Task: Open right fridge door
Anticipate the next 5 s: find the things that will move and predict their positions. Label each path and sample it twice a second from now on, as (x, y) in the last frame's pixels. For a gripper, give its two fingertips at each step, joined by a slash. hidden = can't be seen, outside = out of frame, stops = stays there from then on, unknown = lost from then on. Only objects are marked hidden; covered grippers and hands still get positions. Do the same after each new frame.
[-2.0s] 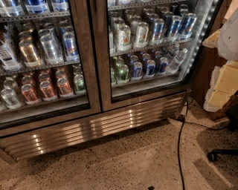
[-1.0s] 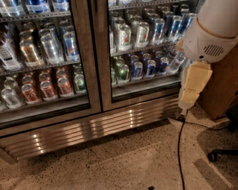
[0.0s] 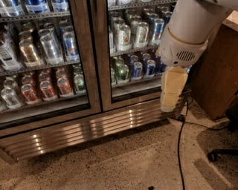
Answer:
robot gripper with yellow fingers: (156, 53)/(167, 110) (146, 54)/(157, 111) (141, 53)/(154, 111) (149, 55)/(166, 110) (150, 54)/(169, 110) (142, 54)/(163, 110) (124, 56)/(149, 112) (113, 57)/(141, 113) (115, 57)/(143, 114) (116, 57)/(144, 114) (113, 58)/(143, 111)

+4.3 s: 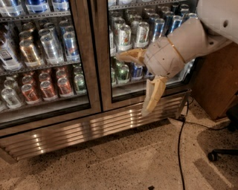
steel-framed glass fridge door: (152, 45) (152, 45) (152, 45) (152, 45) (152, 45) (152, 45) (152, 45) (152, 46) (153, 47) (154, 48) (157, 52)
robot gripper with yellow fingers: (116, 57)/(144, 115) (114, 58)/(143, 112) (112, 59)/(142, 109) (110, 59)/(141, 108) (109, 56)/(139, 105) (108, 48)/(139, 102) (111, 43)/(139, 101) (114, 40)/(139, 100) (113, 38)/(138, 95) (112, 36)/(138, 89) (111, 36)/(137, 87)

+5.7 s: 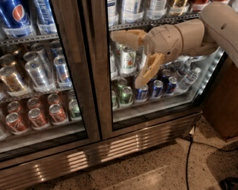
steel-framed glass fridge door: (159, 59) (159, 59) (159, 59) (168, 62) (177, 64) (177, 63) (176, 62) (176, 61) (166, 59) (153, 57) (139, 56)
robot gripper with yellow fingers: (111, 36)/(137, 87) (112, 33)/(136, 82) (111, 28)/(134, 75) (111, 29)/(133, 72) (113, 32)/(129, 69) (113, 31)/(123, 63) (114, 29)/(118, 55) (115, 26)/(114, 47) (114, 28)/(112, 45) (113, 34)/(112, 46) (112, 39)/(112, 46)

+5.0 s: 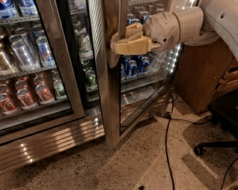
steel-framed glass fridge door: (139, 56) (109, 57) (109, 57) (109, 57) (109, 57) (109, 58) (109, 60) (109, 62) (150, 60) (193, 56) (197, 54)
robot gripper with yellow fingers: (112, 39)/(112, 46) (110, 41)/(110, 46) (109, 44)/(109, 49) (106, 59)/(106, 64) (103, 73)/(103, 78) (99, 94)/(99, 99) (93, 127)/(93, 132) (88, 148)/(89, 153) stops

